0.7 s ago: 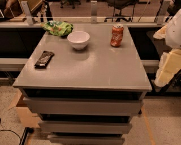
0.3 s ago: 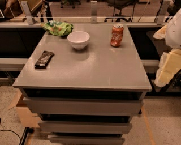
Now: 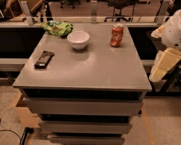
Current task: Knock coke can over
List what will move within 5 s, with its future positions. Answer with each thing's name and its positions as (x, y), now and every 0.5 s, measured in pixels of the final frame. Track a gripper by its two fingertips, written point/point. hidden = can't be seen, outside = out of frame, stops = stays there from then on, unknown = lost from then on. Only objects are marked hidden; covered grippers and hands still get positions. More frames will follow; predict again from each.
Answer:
robot gripper: (153, 79)/(153, 35) (147, 65)/(152, 29) (143, 56)/(151, 27) (138, 51)/(149, 25) (130, 49)/(143, 25) (122, 46)/(136, 24) (115, 43)/(131, 25) (113, 41)/(129, 25) (112, 39)/(123, 26) (112, 36)/(116, 29) (113, 34)/(115, 29)

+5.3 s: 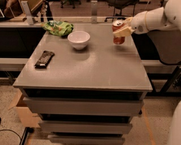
red coke can: (119, 32) (119, 35) (118, 36) (116, 39) (115, 44) (113, 48) (113, 51) (112, 53) (112, 54) (111, 53) (111, 55)
robot gripper: (114, 34)/(116, 28) (115, 38)/(116, 31) (114, 39)/(115, 32) (113, 43)/(113, 36) (112, 48)/(112, 41) (111, 53)/(110, 45) (111, 56)/(110, 48) (110, 59)/(109, 51) (110, 60)/(109, 52) (111, 62)/(107, 47) (115, 65)/(106, 39)

